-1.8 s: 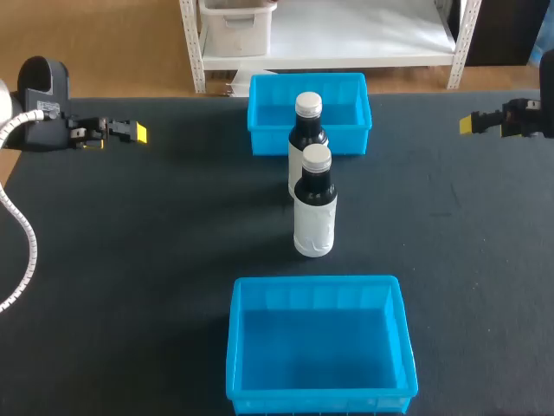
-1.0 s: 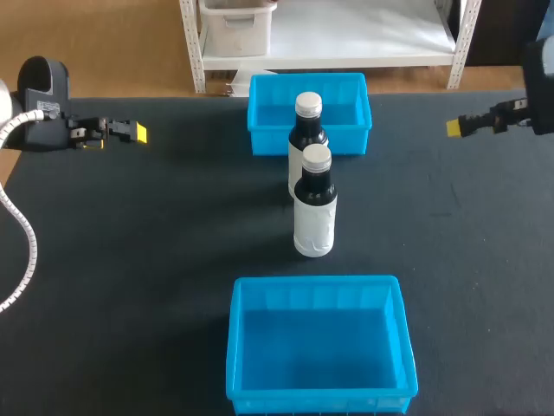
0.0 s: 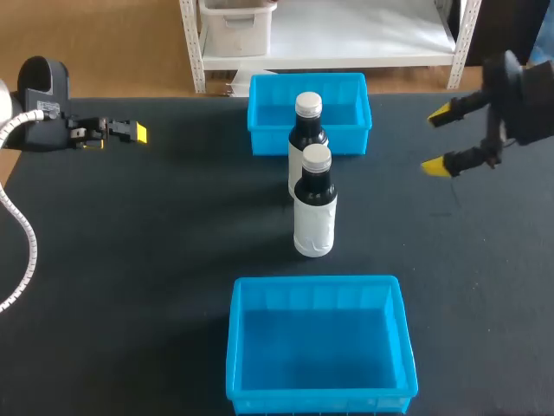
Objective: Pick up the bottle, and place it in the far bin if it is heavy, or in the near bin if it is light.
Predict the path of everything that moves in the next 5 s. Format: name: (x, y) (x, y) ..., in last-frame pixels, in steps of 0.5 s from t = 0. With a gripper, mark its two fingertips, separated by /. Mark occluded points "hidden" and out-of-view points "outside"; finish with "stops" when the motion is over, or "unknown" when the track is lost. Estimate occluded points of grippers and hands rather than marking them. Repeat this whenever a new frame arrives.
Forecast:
dark bottle with white label and cap: (315, 203) (315, 203) (315, 203) (315, 203) (315, 203) (315, 203) (317, 205) (320, 191) (324, 177) (314, 196) (298, 226)
robot's right gripper: (426, 166)/(432, 124) (375, 189)/(371, 149) (341, 200)/(335, 160) (317, 202)/(313, 165) (305, 196)/(303, 168) (306, 198)/(304, 168) (309, 189)/(308, 171) (308, 188)/(307, 170) (314, 161)/(314, 142) (315, 167)/(313, 145) (288, 212)/(284, 184)

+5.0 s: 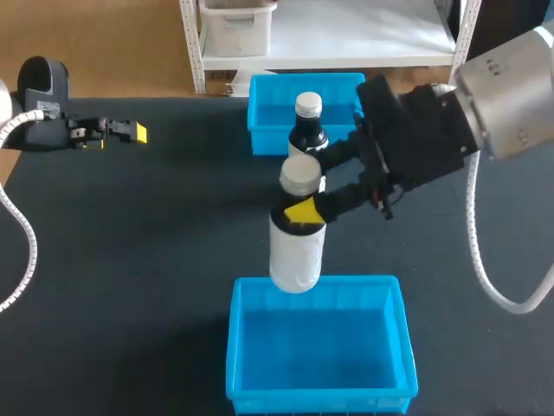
dark bottle with white label and cap: (298, 226) (286, 260) (276, 289) (272, 301) stops
robot's right gripper: (288, 212)/(284, 184) (269, 243)/(263, 216) (267, 278)/(259, 253) (263, 297)/(252, 273) (273, 307)/(249, 262) (313, 261)/(297, 214) (366, 195)/(362, 154) (362, 150)/(360, 115) (327, 134)/(326, 103) (311, 137)/(306, 109) (302, 135)/(299, 116)

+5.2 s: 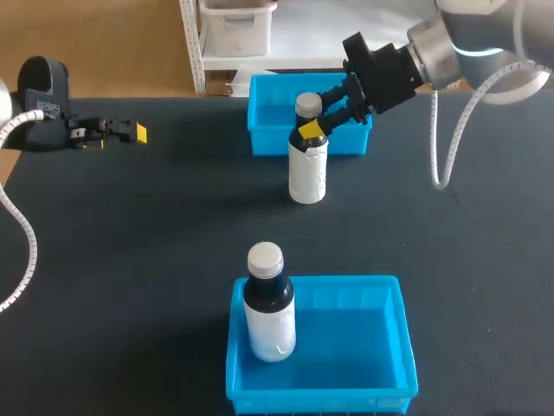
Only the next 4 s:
dark bottle with notched white label: (308, 151) (310, 149) (318, 134) (342, 126) (374, 133) (391, 160) (371, 208) (357, 261) (349, 284)
robot's right gripper: (301, 133)/(299, 118) (301, 132)/(299, 118) (308, 118)/(306, 103) (334, 102)/(333, 87) (371, 110)/(369, 94) (387, 139)/(383, 120) (367, 191)/(362, 166) (350, 247)/(347, 220) (342, 283)/(340, 255)

